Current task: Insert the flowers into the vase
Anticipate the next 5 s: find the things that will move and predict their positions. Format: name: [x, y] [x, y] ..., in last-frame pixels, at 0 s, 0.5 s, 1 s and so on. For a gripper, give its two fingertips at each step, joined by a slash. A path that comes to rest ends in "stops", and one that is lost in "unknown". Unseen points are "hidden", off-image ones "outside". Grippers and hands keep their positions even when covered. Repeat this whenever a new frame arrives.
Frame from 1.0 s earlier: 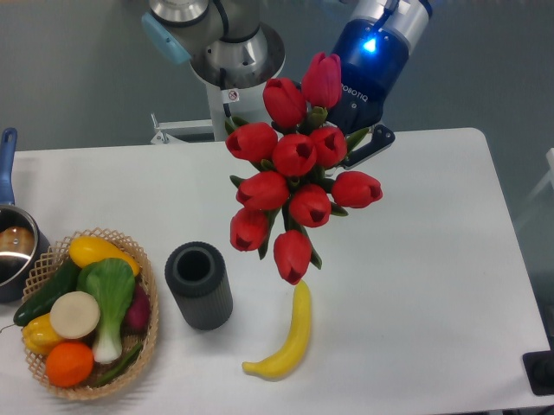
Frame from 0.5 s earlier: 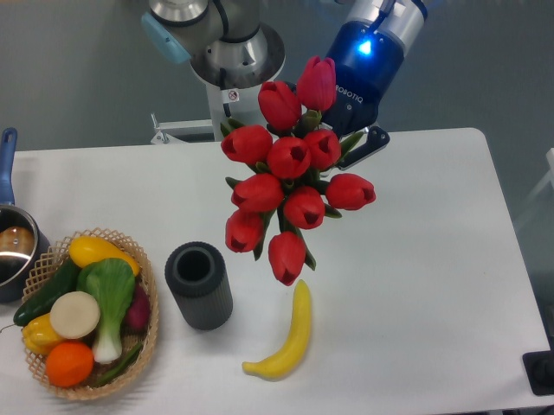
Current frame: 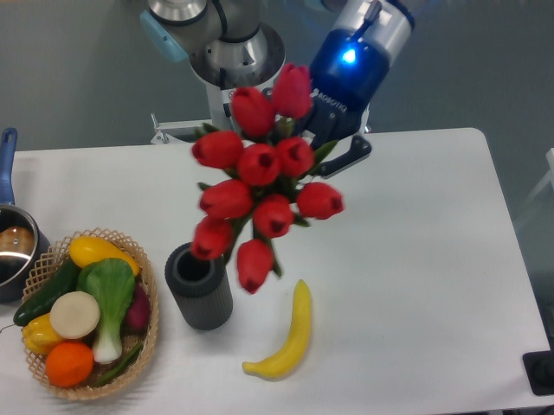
red tulip bouquet: [262, 177] [166, 212] [135, 199] [114, 188] [130, 188] [136, 189] [135, 196] [138, 209] [141, 223] [146, 233] [150, 241]
gripper: [287, 199]/[267, 187] [216, 234]/[199, 221] [162, 224]/[148, 207] [161, 229]/[149, 213] [175, 235]/[164, 220] [183, 238]/[173, 224] [181, 242]/[172, 228] [180, 247]/[170, 233] [180, 259]/[170, 245] [183, 262]/[173, 248] [185, 268]/[177, 254]

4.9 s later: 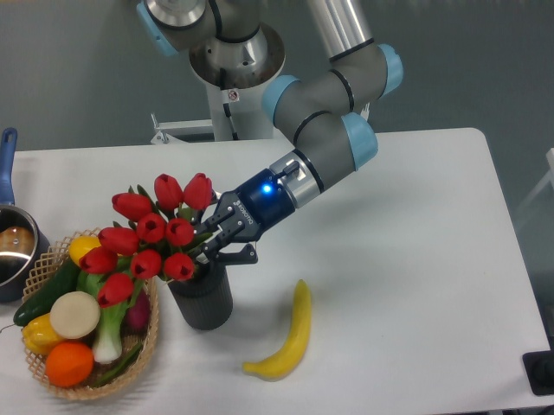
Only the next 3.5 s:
red tulip bouquet: [149, 239] [153, 246] [155, 252] [156, 257] [162, 262] [181, 261] [192, 262] [195, 262]
gripper: [185, 266]/[176, 253] [187, 270]/[179, 257] [191, 273]/[182, 260] [195, 274]/[186, 260] [199, 276]/[186, 258] [208, 280]/[187, 250] [242, 266]/[207, 226] [277, 231]/[238, 202]

